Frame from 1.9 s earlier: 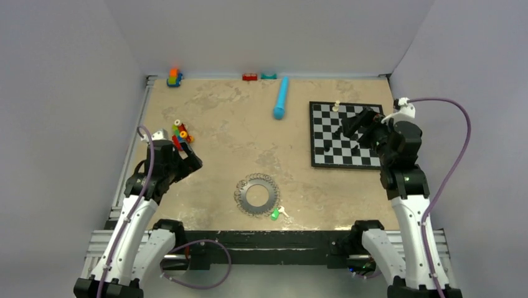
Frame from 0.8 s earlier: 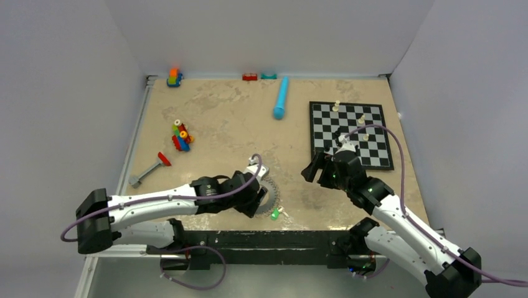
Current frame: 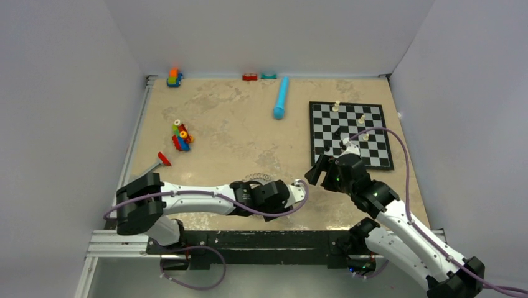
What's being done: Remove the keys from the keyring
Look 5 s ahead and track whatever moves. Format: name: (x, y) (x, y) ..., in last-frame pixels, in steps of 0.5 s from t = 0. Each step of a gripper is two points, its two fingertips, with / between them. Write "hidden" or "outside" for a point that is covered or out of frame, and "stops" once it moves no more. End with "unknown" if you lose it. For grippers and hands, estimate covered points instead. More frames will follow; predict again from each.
metal disc with small keyrings: (257, 195) (257, 195) (257, 195) (257, 195) (258, 196) (258, 195) (262, 193) (267, 180) (273, 176) stops
key with green tag: hidden hidden (279, 213) (279, 213) (282, 213) (283, 210) hidden (279, 167) (278, 159) (284, 159) (283, 165)
robot's left gripper: (272, 200)/(276, 212) (275, 200)/(277, 209) (273, 196)/(276, 208) (270, 198)/(274, 209) (273, 199)/(276, 208) (276, 203)/(276, 203) (277, 196)/(277, 196) (277, 172)/(277, 172) (272, 157)/(272, 157) (277, 156)/(277, 156) (277, 162)/(277, 162)
robot's right gripper: (306, 175)/(325, 180) (307, 177)/(326, 181) (308, 177)/(327, 182) (308, 177)/(327, 182) (308, 177)/(327, 181) (308, 177)/(327, 182) (306, 175)/(325, 179) (300, 158)/(314, 156) (297, 148)/(301, 140) (297, 145)/(299, 136) (282, 156)/(285, 148)

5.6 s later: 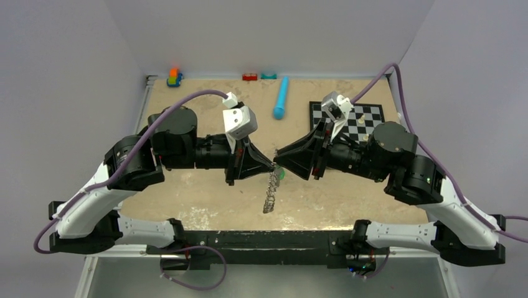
robot's left gripper: (274, 167)/(274, 167) (275, 167)/(275, 167) (275, 167)/(275, 167) (275, 167)/(275, 167) (275, 160)/(279, 174) (254, 158)/(258, 169) (273, 167)/(275, 175) (267, 164)/(268, 172) (275, 167)/(275, 173) stops
robot's right gripper: (274, 158)/(278, 151) (278, 159)/(281, 151) (273, 161)/(276, 155) (274, 159)/(274, 159) (272, 161)/(272, 161) (274, 162)/(274, 162) (275, 160)/(275, 160) (277, 157)/(277, 157) stops

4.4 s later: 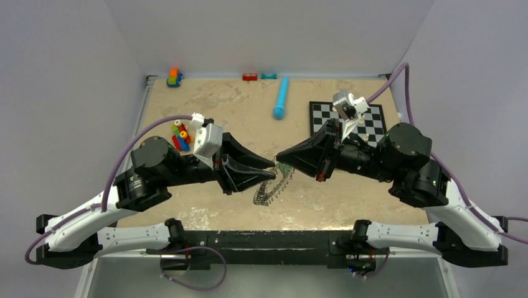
metal disc with small keyrings: (274, 179) (275, 178) (278, 181) (280, 183) (273, 187) (279, 181) (278, 183) (278, 183) (272, 177) (266, 172) (266, 175)
key with green tag: (285, 169) (283, 169) (285, 169) (289, 169) (285, 170) (288, 169) (287, 169) (285, 168) (282, 169) (279, 170) (273, 167)
robot's left gripper: (274, 165)/(275, 173) (273, 164)/(274, 173) (256, 162)/(256, 172) (279, 164)/(279, 170) (271, 162)/(272, 171) (275, 162)/(276, 169) (275, 165)/(275, 165) (273, 161)/(273, 161) (271, 157)/(271, 157) (268, 156)/(268, 156) (266, 155)/(266, 155)
robot's right gripper: (278, 155)/(278, 155) (277, 156)/(277, 156) (278, 156)/(278, 156) (279, 156)/(279, 156) (280, 156)/(280, 156) (280, 156)/(280, 156) (280, 156)/(280, 156) (277, 155)/(277, 155) (270, 153)/(270, 153) (265, 152)/(265, 152) (262, 151)/(262, 151)

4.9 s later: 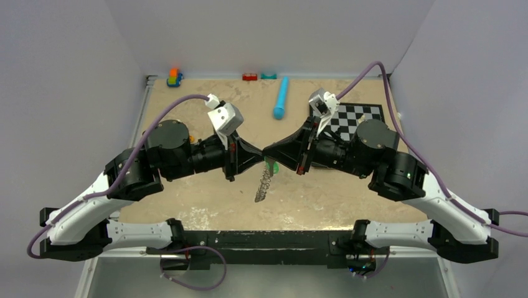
metal disc with small keyrings: (266, 175) (266, 175) (265, 187) (269, 191) (273, 195) (275, 192) (276, 188) (271, 193) (272, 191) (276, 188) (274, 192)
key with green tag: (273, 167) (270, 167) (261, 174) (265, 177) (269, 181) (271, 182) (274, 183) (276, 183) (272, 180) stops
robot's left gripper: (267, 155)/(267, 155) (264, 155)/(265, 157) (252, 147)/(256, 156) (257, 166)/(259, 175) (250, 169)/(251, 176) (270, 172)/(270, 177) (268, 173)/(267, 176) (268, 170)/(268, 174) (263, 166)/(264, 171) (269, 168)/(269, 171) (269, 169)/(269, 174)
robot's right gripper: (262, 151)/(262, 151) (262, 152)/(262, 152) (262, 160)/(262, 160) (265, 163)/(265, 163) (278, 166)/(278, 166) (273, 166)/(273, 166) stops

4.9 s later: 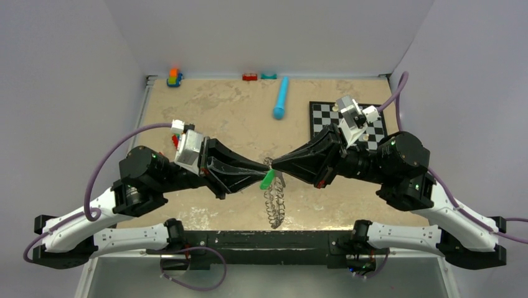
metal disc with small keyrings: (274, 193) (272, 192) (270, 188) (268, 185) (265, 183) (263, 181) (269, 188) (281, 192) (291, 183) (285, 182) (278, 188)
key with green tag: (270, 179) (271, 180) (268, 178) (263, 174) (260, 175) (257, 175) (272, 178) (287, 183) (291, 179) (288, 178) (287, 177)
robot's left gripper: (269, 169)/(269, 174) (270, 169)/(270, 177) (270, 171)/(270, 171) (269, 162)/(269, 162) (262, 159)/(262, 159) (254, 153)/(263, 168) (260, 164)/(263, 179) (265, 167)/(265, 180) (268, 171)/(267, 182) (278, 168)/(278, 176) (278, 167)/(278, 171)
robot's right gripper: (272, 162)/(272, 162) (270, 162)/(270, 162) (269, 162)/(269, 162) (262, 154)/(262, 154) (253, 157)/(253, 157) (258, 164)/(258, 164) (275, 163)/(275, 163) (286, 164)/(286, 164) (289, 159)/(289, 159) (284, 158)/(284, 158) (283, 157)/(283, 157)

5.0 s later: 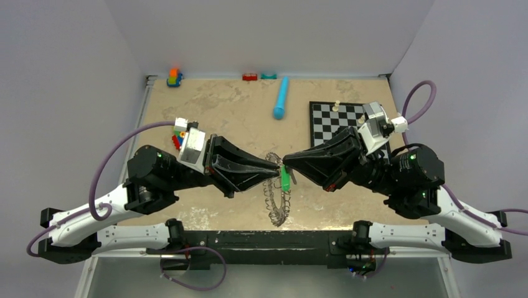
metal disc with small keyrings: (277, 189) (277, 183) (276, 185) (267, 174) (260, 173) (256, 178) (261, 175) (267, 170) (265, 168) (264, 170) (263, 171)
key with green tag: (287, 177) (286, 176) (279, 175) (272, 169) (267, 169) (263, 170) (267, 166) (272, 159) (270, 155) stops
robot's left gripper: (278, 167)/(278, 171) (276, 168)/(276, 168) (272, 164)/(272, 164) (268, 156)/(268, 156) (264, 154)/(264, 154) (257, 155)/(257, 155) (261, 156)/(261, 156) (263, 157)/(263, 157) (261, 153)/(261, 153) stops
robot's right gripper: (283, 157)/(283, 157) (281, 158)/(281, 158) (272, 159)/(272, 159) (258, 158)/(258, 158) (252, 158)/(252, 158) (245, 162)/(245, 162) (269, 171)/(269, 171) (258, 162)/(259, 159) (274, 154)/(277, 149) (262, 153)/(270, 142) (265, 151)/(270, 144)

